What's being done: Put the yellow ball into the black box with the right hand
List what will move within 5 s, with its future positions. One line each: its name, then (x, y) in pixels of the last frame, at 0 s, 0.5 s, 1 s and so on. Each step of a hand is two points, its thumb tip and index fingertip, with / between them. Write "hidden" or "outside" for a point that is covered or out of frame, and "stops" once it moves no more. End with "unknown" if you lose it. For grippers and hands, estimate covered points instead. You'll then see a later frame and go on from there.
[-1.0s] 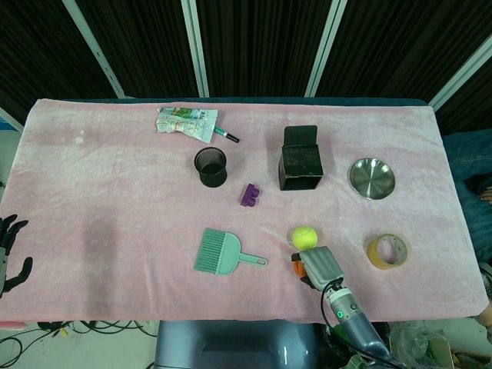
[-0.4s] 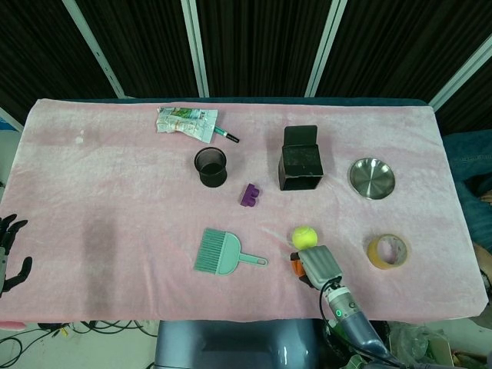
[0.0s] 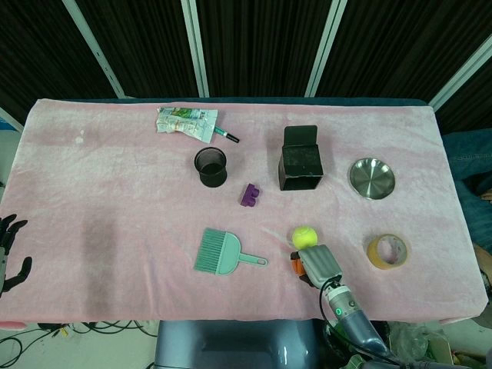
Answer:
yellow tennis ball: (304, 238) (306, 232) (307, 217) (309, 199) (309, 184) (309, 178) (307, 176) stops
right robot hand: (294, 261)/(298, 258) (295, 251)/(298, 249) (292, 234)/(296, 232) (293, 216)/(296, 213) (293, 200)/(297, 198) (289, 193)/(293, 190) (285, 190)/(289, 187) (285, 191)/(289, 188) (287, 191)/(291, 188) (290, 189)/(293, 186) (302, 196)/(307, 193)

